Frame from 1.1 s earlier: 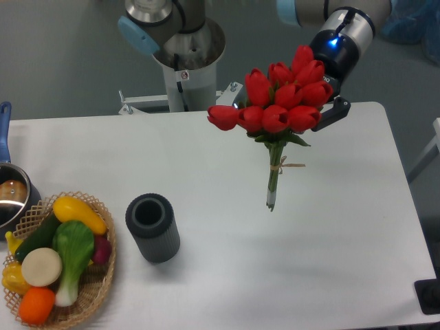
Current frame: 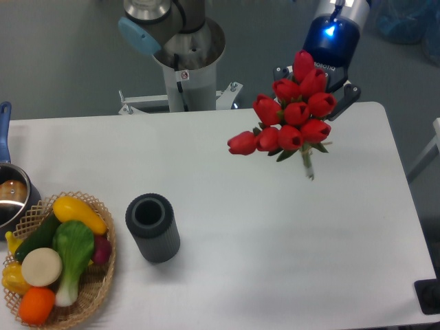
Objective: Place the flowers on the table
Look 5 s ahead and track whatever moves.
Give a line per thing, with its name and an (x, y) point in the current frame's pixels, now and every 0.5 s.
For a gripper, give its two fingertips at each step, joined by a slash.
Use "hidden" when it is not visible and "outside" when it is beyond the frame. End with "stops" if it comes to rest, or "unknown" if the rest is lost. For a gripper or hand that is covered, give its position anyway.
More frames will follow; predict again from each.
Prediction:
red tulip bouquet: (293, 117) (308, 129) (311, 156) (303, 190) (297, 218) (292, 240) (287, 245) (283, 249) (278, 254) (277, 260) (279, 264)
gripper: (305, 142)/(286, 136) (328, 138)/(309, 136) (332, 156)/(316, 153) (324, 186)/(310, 182) (315, 220)/(301, 215) (307, 233)/(295, 227) (303, 238)/(290, 231) (299, 242)/(285, 234) (295, 249)/(280, 240) (302, 257)/(277, 241) (323, 255)/(287, 235)

